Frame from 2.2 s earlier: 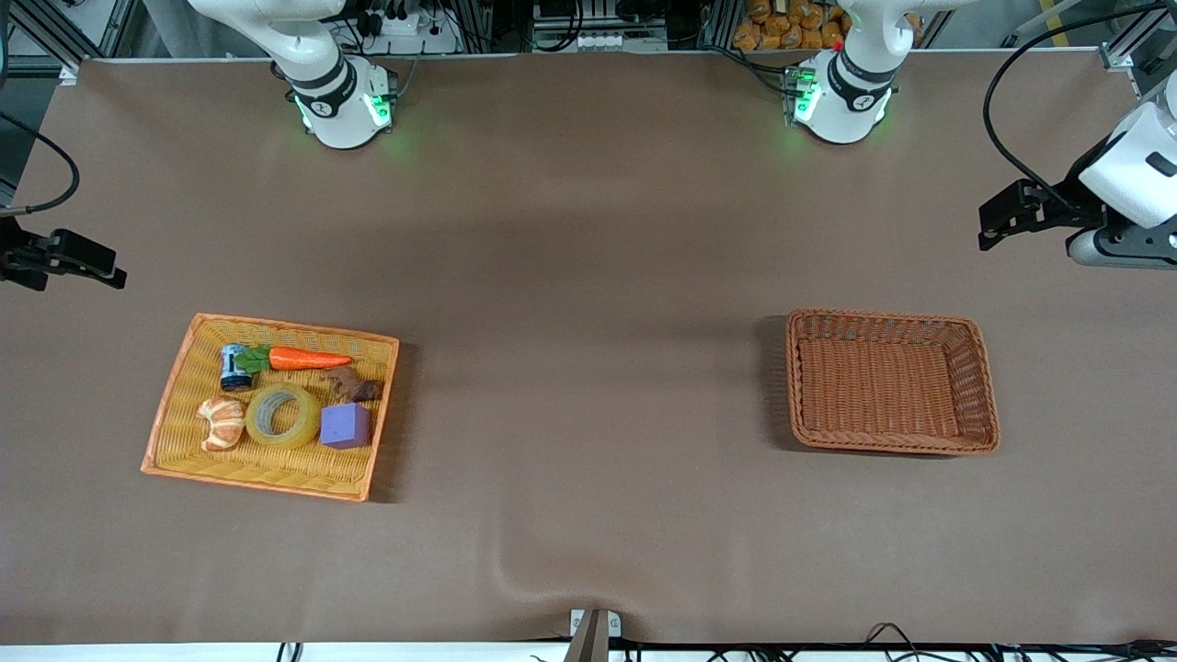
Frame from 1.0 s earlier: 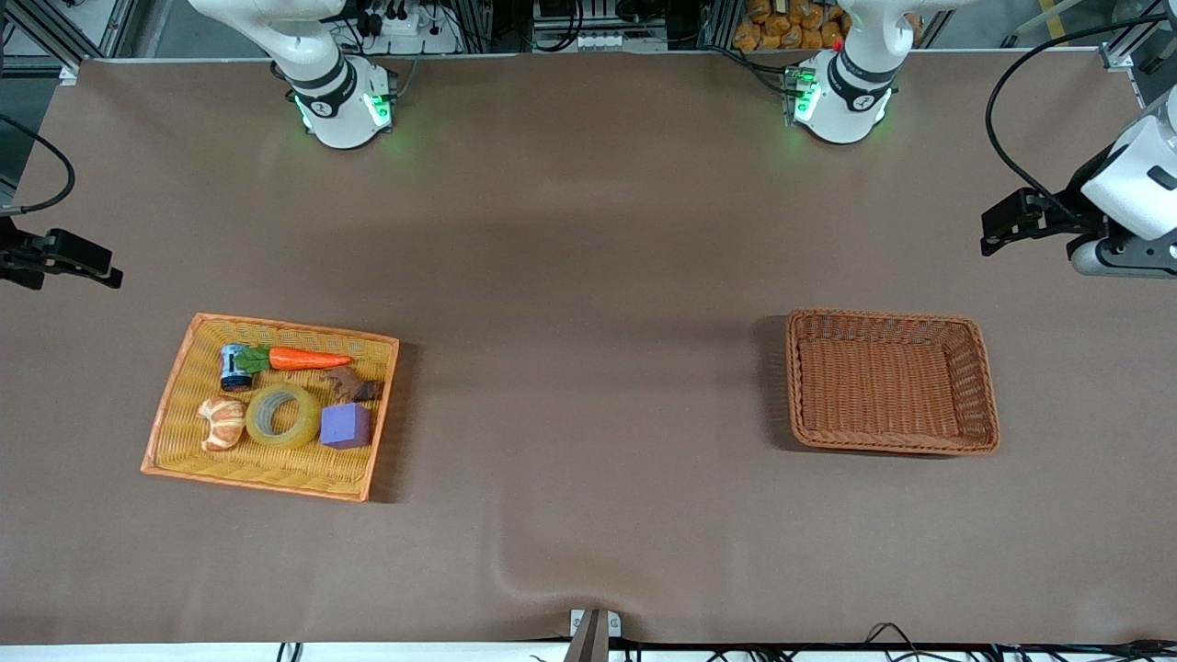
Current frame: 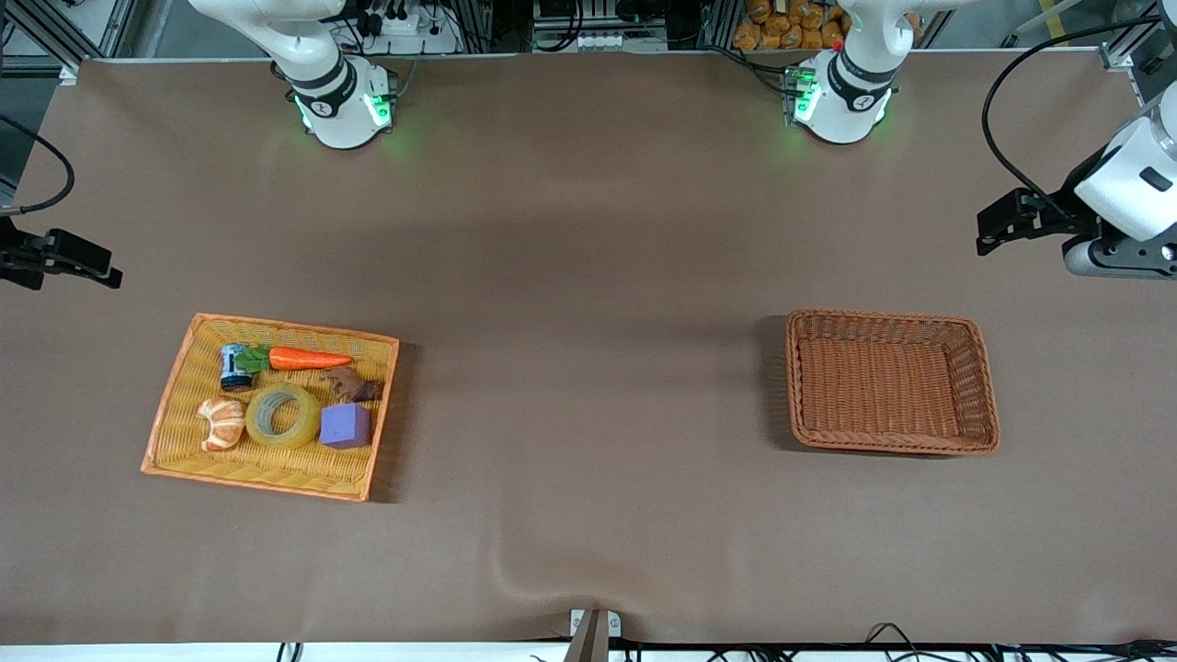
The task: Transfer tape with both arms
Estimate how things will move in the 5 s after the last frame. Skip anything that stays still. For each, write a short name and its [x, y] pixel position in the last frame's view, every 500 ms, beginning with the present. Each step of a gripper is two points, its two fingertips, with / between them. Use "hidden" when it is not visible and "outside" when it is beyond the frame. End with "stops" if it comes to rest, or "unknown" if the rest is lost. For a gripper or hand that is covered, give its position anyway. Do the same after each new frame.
yellow tape roll: [283, 416] [283, 416] [283, 416] [283, 416] [283, 416] [301, 413] [357, 406] [548, 381] hidden [576, 373] [576, 373]
robot's left gripper: [982, 250]/[1061, 254] [978, 250]/[1056, 254] [970, 255]/[1047, 261] [968, 257]/[1045, 262] [968, 257]/[1045, 262] [968, 257]/[1045, 262] [966, 260]/[1042, 265] [959, 273]/[1033, 279] [893, 309]/[962, 312] [799, 346]/[862, 344] [683, 363]/[740, 357]
robot's right gripper: [44, 282]/[116, 281] [105, 327]/[171, 322] [228, 410]/[283, 392] [270, 410]/[312, 392] [296, 403]/[318, 393] [294, 402]/[305, 396] [379, 387]/[393, 382] [571, 368]/[584, 364] [593, 372]/[608, 370] [517, 372]/[570, 370] [323, 365]/[389, 368]

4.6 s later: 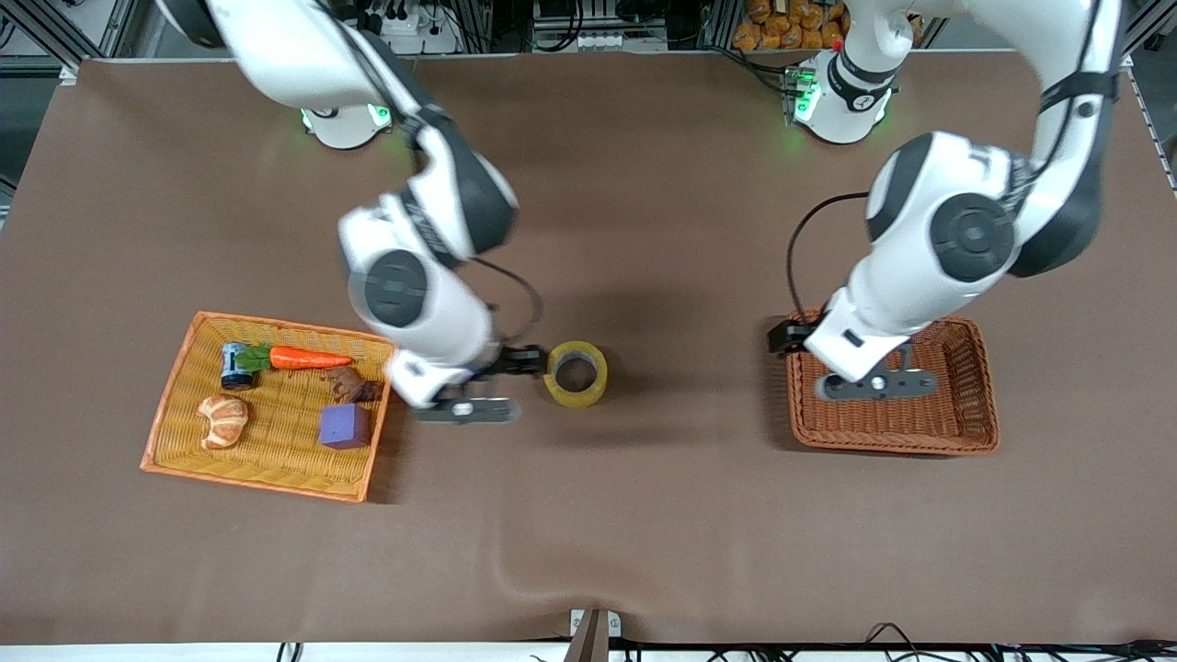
yellow tape roll: [576, 373] [576, 373] [576, 373] [576, 373] [579, 377] [603, 399] [707, 385] [831, 364] [876, 369] [886, 377] [886, 377]
robot's left gripper: [783, 352]/[845, 349] [661, 367]/[717, 361] [592, 384]/[642, 377] [584, 376]/[624, 369] [593, 376]/[606, 374] [612, 393]/[624, 391] [786, 390]/[800, 389] [884, 362]/[896, 362] [886, 370]/[912, 371] [933, 361]/[999, 362] [988, 294]/[1069, 295]
robot's right gripper: [481, 373]/[538, 372] [284, 358]/[350, 360] [118, 276]/[183, 279] [53, 254]/[125, 256] [45, 252]/[119, 252] [42, 250]/[116, 250] [45, 252]/[119, 252] [48, 254]/[121, 254] [49, 254]/[123, 254] [66, 257]/[139, 254] [54, 256]/[128, 255]

